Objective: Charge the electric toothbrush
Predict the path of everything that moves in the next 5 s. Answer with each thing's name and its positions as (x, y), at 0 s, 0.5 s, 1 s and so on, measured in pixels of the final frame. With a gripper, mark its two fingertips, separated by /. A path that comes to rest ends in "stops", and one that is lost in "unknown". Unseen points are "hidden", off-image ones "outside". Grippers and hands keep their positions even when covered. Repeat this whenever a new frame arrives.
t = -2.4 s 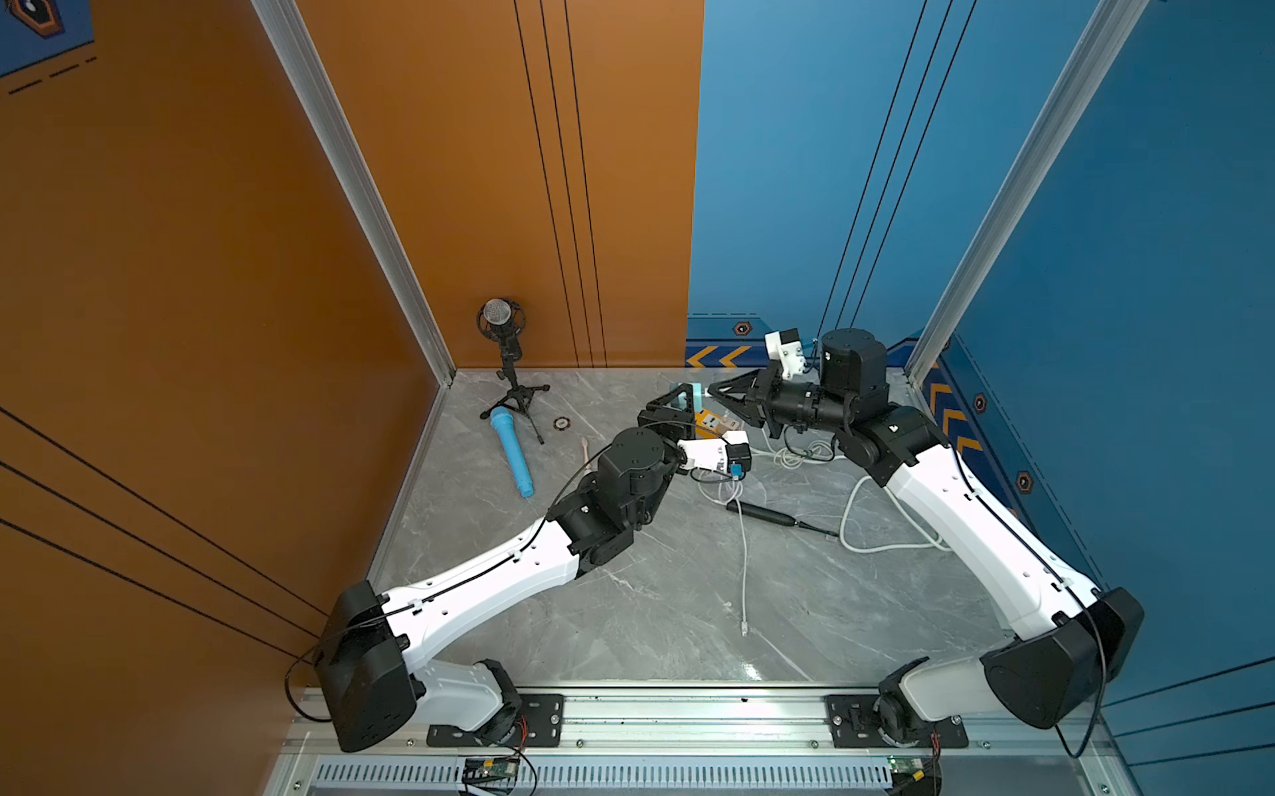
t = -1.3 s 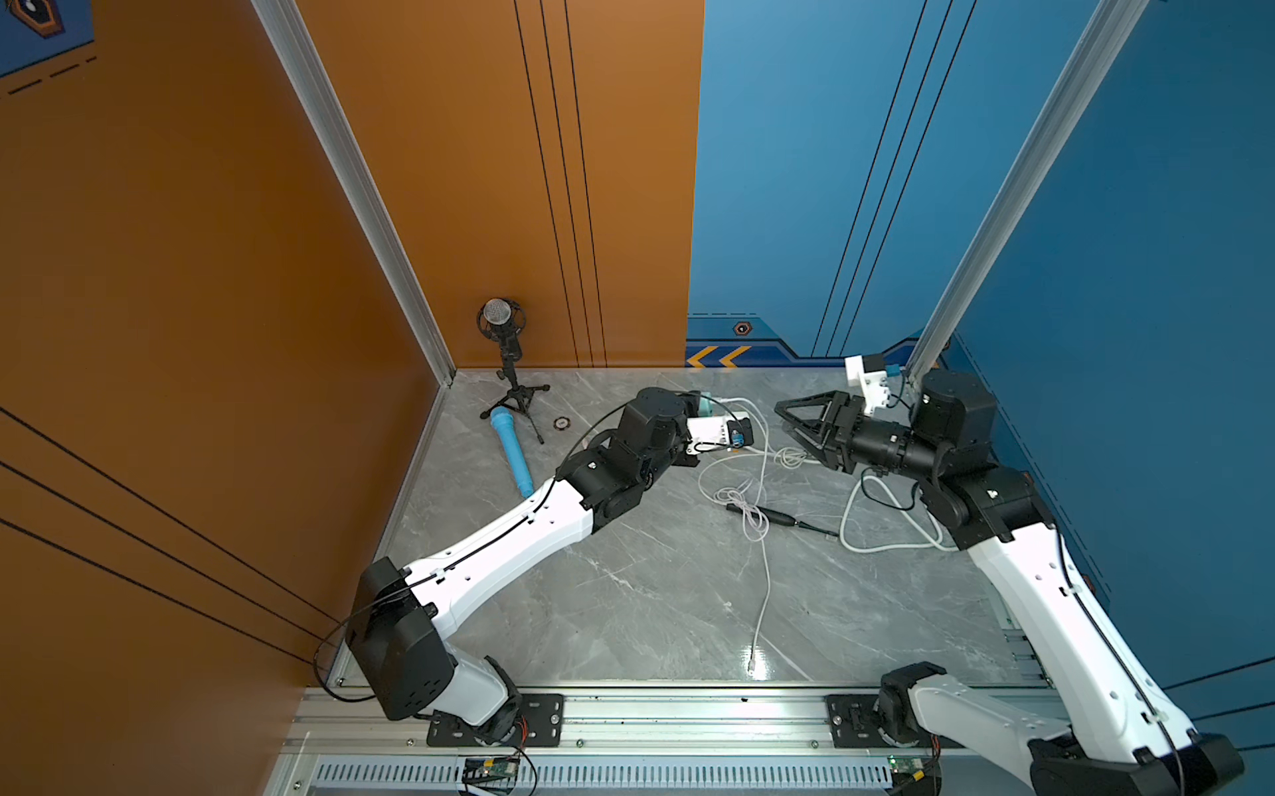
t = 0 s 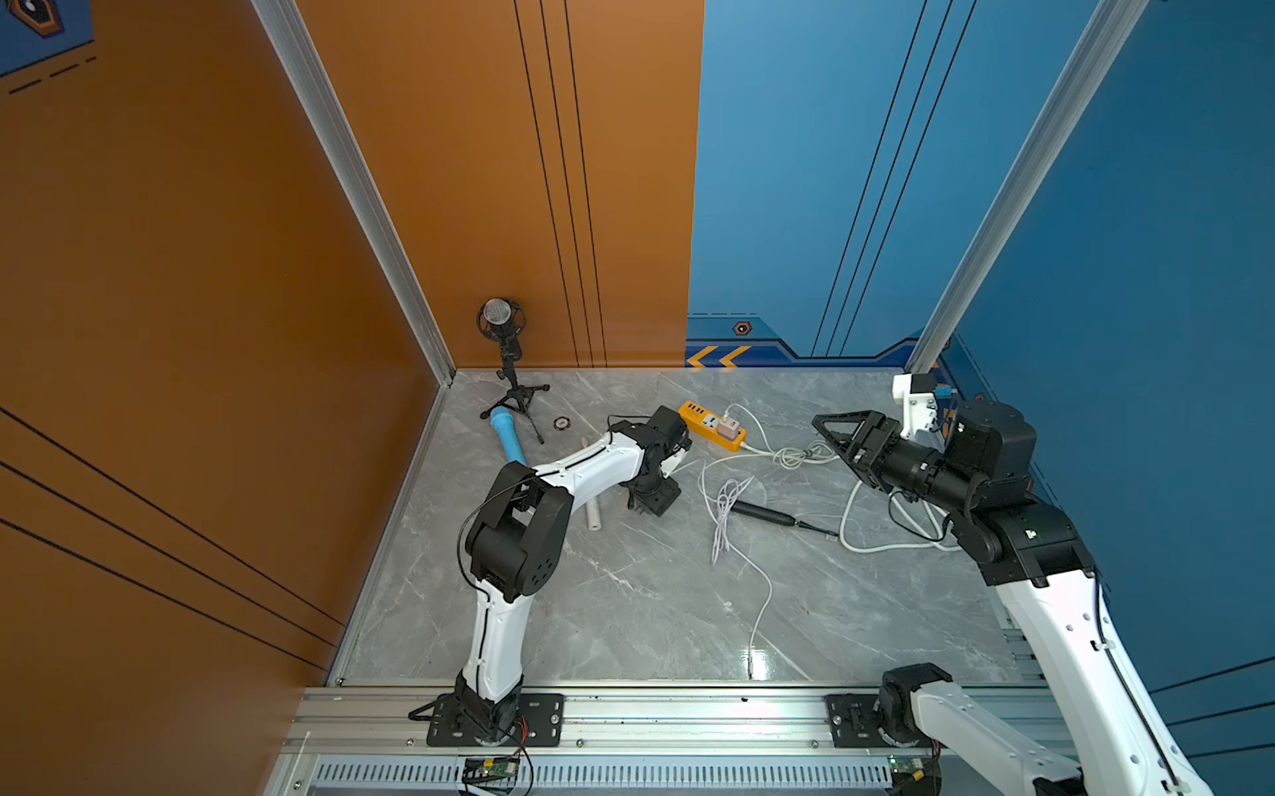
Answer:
white charging cable: (725, 527) (725, 527) (725, 527) (724, 525) (721, 508) (723, 472) (739, 487) (733, 504) (715, 512) stops
robot's left gripper: (638, 485)/(663, 506) (682, 524)/(719, 535) (746, 642)/(773, 658) (741, 666)/(752, 674) (715, 604)/(718, 606) (664, 441)/(666, 443) (709, 417)/(709, 420) (717, 407)/(717, 409) (721, 409)/(721, 412) (724, 402)/(725, 405) (725, 398)/(725, 401)
robot's right gripper: (815, 420)/(828, 437) (824, 431)/(840, 450) (833, 448)/(849, 467) (835, 450)/(851, 469) (829, 448)/(844, 468) (797, 433)/(807, 451) (736, 402)/(745, 418) (722, 413)/(725, 418) (727, 402)/(728, 406) stops

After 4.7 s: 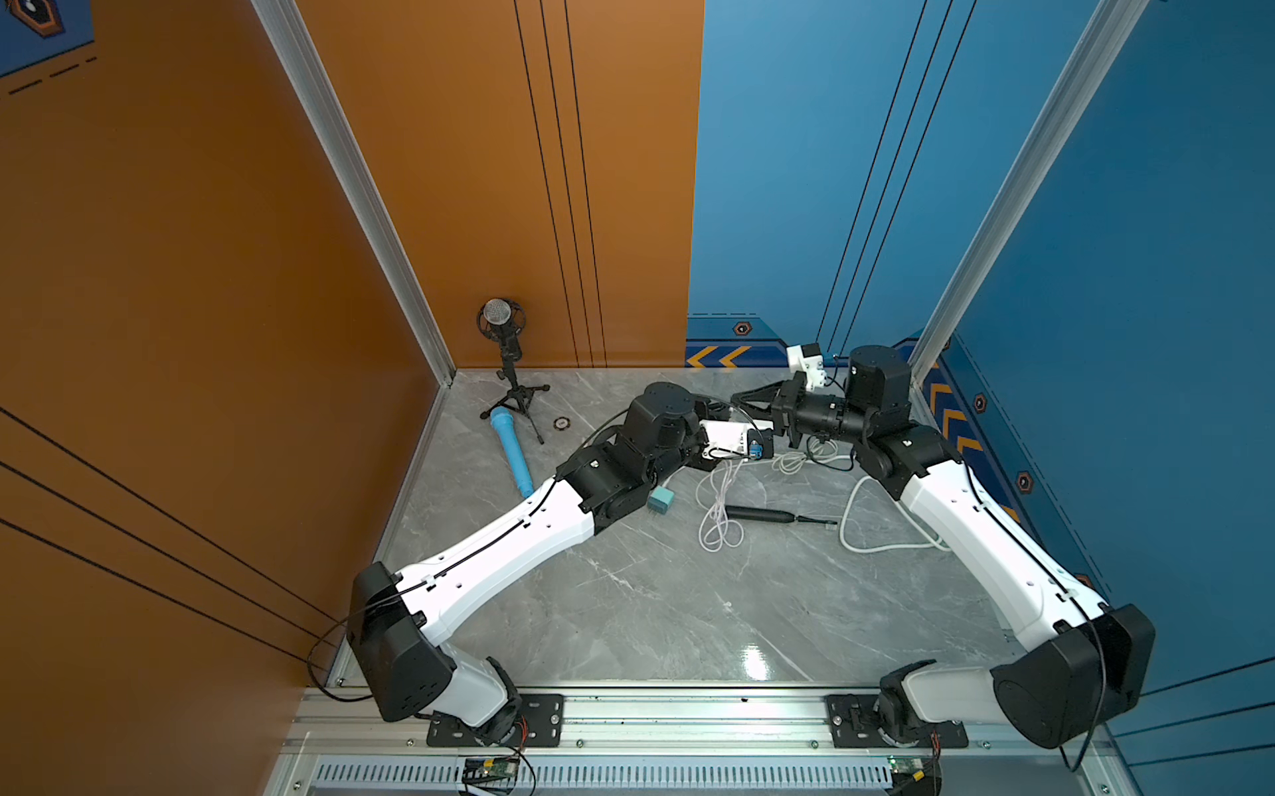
robot's left gripper: (725, 404)/(725, 407) (723, 397)/(724, 400) (729, 398)/(730, 401) (729, 384)/(737, 445) (717, 405)/(725, 461) (733, 432)/(734, 447) stops
robot's right gripper: (732, 400)/(732, 400) (735, 406)/(736, 409) (735, 405)/(736, 410) (740, 410)/(741, 411) (745, 438)/(746, 437) (740, 448)/(741, 447) (741, 443)/(743, 442) (737, 438)/(739, 439) stops

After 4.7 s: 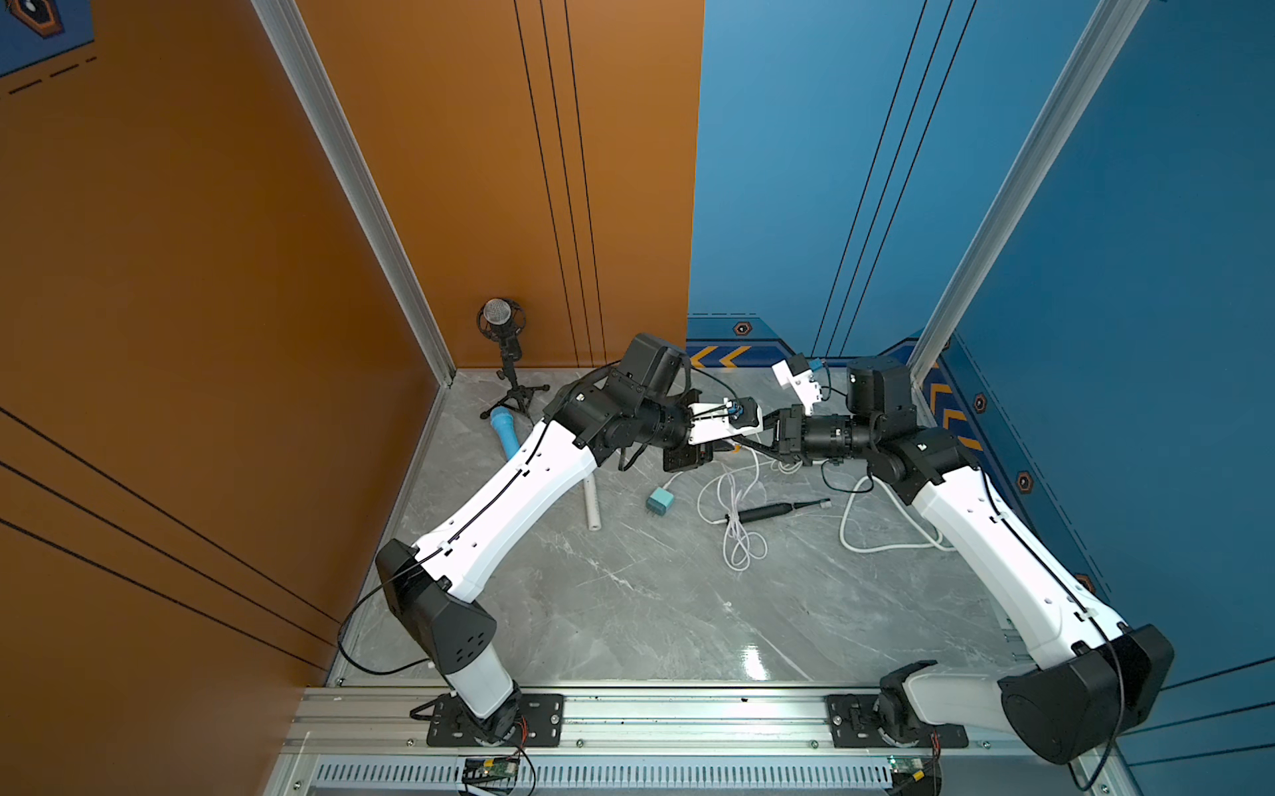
white charging cable: (737, 521) (737, 521) (737, 519) (737, 517) (737, 517) (737, 517) (737, 517) (737, 517) (725, 509) (699, 499) (681, 492)
white electric toothbrush: (590, 486) (590, 486) (590, 486) (590, 486) (590, 486) (590, 486) (591, 486) (601, 423) (615, 354) (632, 337) (640, 328)
robot's left gripper: (731, 441)/(731, 448) (731, 440)/(731, 447) (725, 406)/(735, 450) (568, 463)/(592, 459) (579, 492)/(597, 487) (587, 513)/(599, 510) (588, 516)/(601, 512) (606, 498)/(616, 492) (652, 367)/(658, 356) (666, 358)/(670, 345) (670, 350)/(674, 337)
robot's right gripper: (732, 437)/(734, 438) (732, 441)/(733, 441) (748, 435)/(749, 436) (765, 437)/(766, 437) (770, 442)/(771, 443) (770, 443)/(772, 444) (770, 444)/(771, 445) (771, 438)/(772, 439) (735, 402)/(737, 403) (714, 374)/(715, 375) (698, 365)/(699, 366)

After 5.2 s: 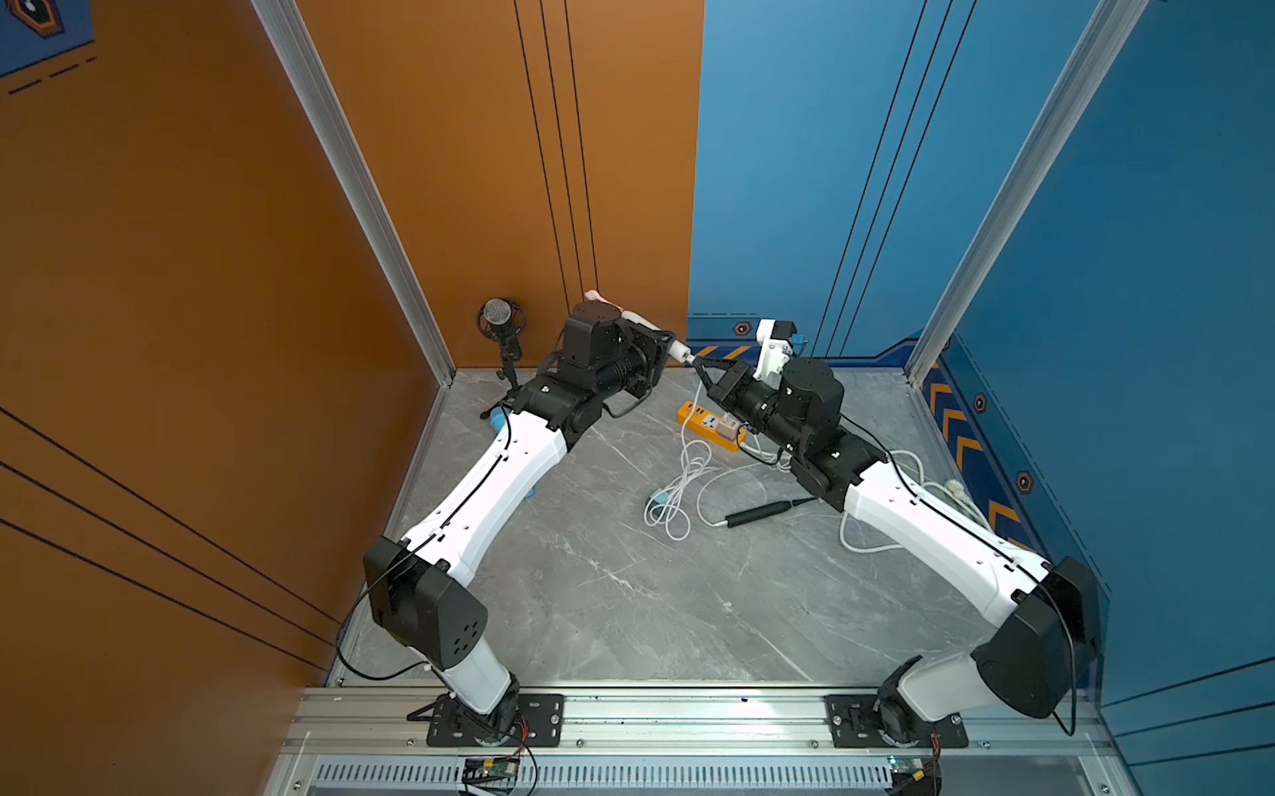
white charging cable: (675, 490) (673, 488) (673, 488) (675, 484) (674, 486) (670, 496) (664, 516) (666, 517) stops
white electric toothbrush: (640, 326) (637, 324) (637, 324) (637, 313) (629, 317) (603, 362) (539, 506) (544, 532) stops
robot's left gripper: (671, 348)/(674, 335) (668, 345)/(672, 332) (668, 344)/(671, 331) (671, 337)/(674, 324) (680, 320)/(683, 308) (618, 391)/(625, 381) (566, 533)/(575, 523) (570, 553)/(581, 543) (585, 492)/(616, 479) (648, 489)/(675, 495) (644, 497)/(671, 507)
robot's right gripper: (696, 361)/(697, 362) (693, 357)/(694, 358) (692, 356)/(693, 357) (692, 347)/(694, 348) (696, 330)/(697, 331) (689, 391)/(706, 397) (726, 418)/(748, 421) (736, 423)/(759, 426) (740, 423)/(763, 426) (746, 428)/(770, 431) (750, 426)/(774, 430)

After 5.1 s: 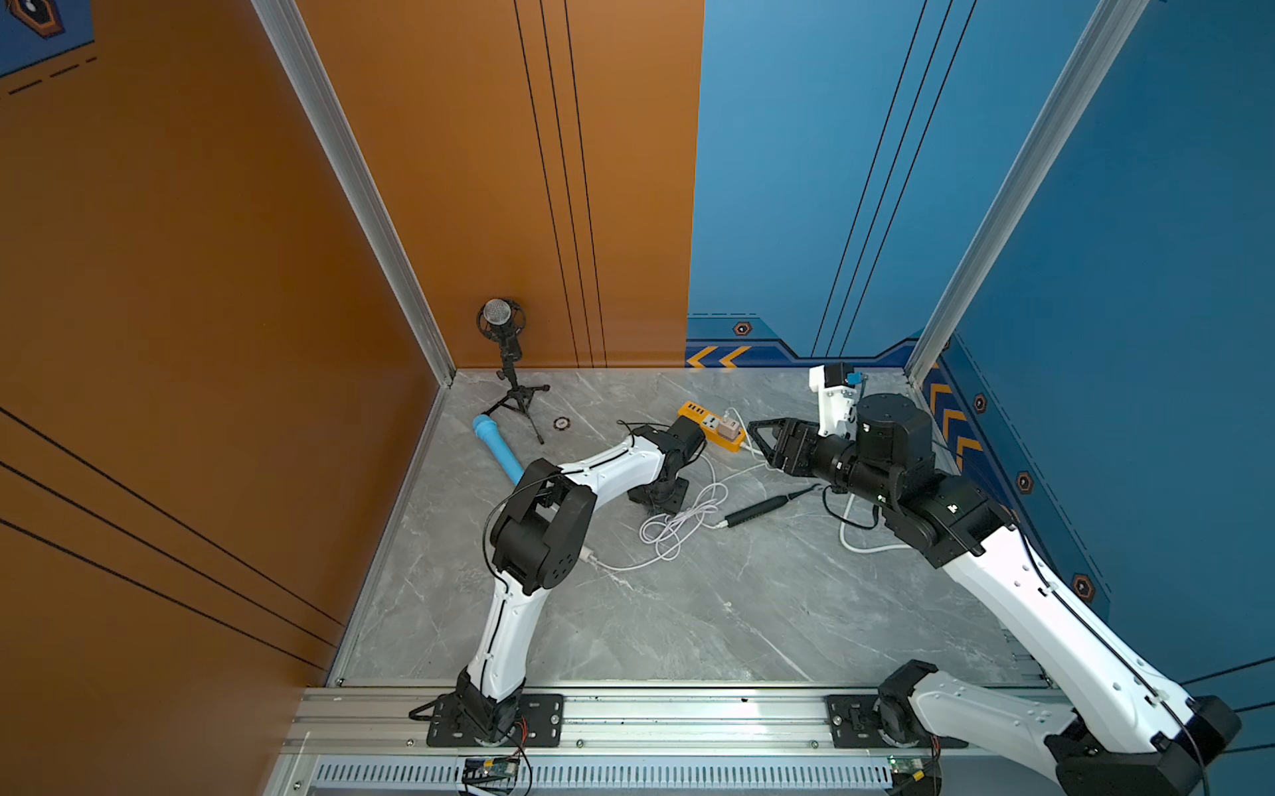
teal charger plug: hidden (703, 412) hidden (729, 416) (737, 416) (745, 408) hidden hidden (711, 420) hidden hidden
white charging cable: (667, 527) (667, 508) (671, 482) (687, 488) (691, 488) (697, 484) (708, 484) (701, 468) (703, 469) stops
robot's left gripper: (646, 499)/(668, 507) (652, 445)/(672, 454) (692, 399)/(713, 416) (710, 405)/(729, 424) (717, 409)/(736, 428) (703, 399)/(746, 445) (606, 414)/(655, 454) (599, 424)/(645, 459) stops
robot's right gripper: (750, 426)/(774, 430) (752, 420)/(774, 427) (712, 424)/(732, 425) (739, 400)/(756, 405) (717, 411)/(729, 414) (727, 404)/(737, 399) (710, 391)/(717, 383) (699, 390)/(706, 382) (702, 405)/(709, 398) (698, 411)/(704, 404) (701, 417)/(707, 409)

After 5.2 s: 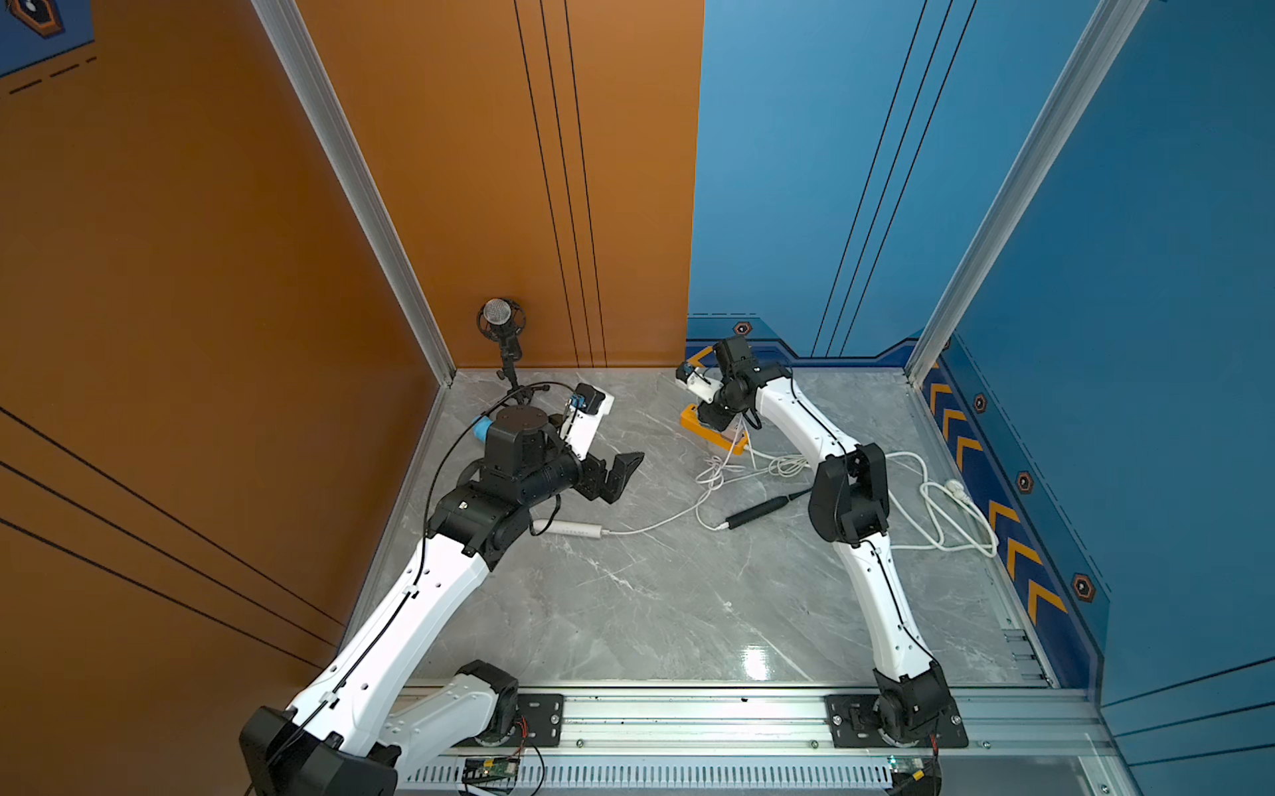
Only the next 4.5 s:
robot's left gripper: (596, 426)/(641, 456) (595, 426)/(640, 454) (594, 425)/(639, 452) (594, 426)/(638, 451) (606, 424)/(640, 432) (703, 413)/(726, 416) (706, 402)/(728, 408) (713, 405)/(722, 408) (711, 405)/(719, 407) (699, 385)/(742, 401)
robot's right gripper: (702, 419)/(708, 411) (704, 420)/(714, 408) (703, 422)/(720, 406) (706, 421)/(726, 408) (710, 393)/(733, 382) (757, 402)/(784, 398) (764, 421)/(793, 417) (764, 422)/(793, 417) (768, 417)/(796, 413) (809, 421)/(853, 423)

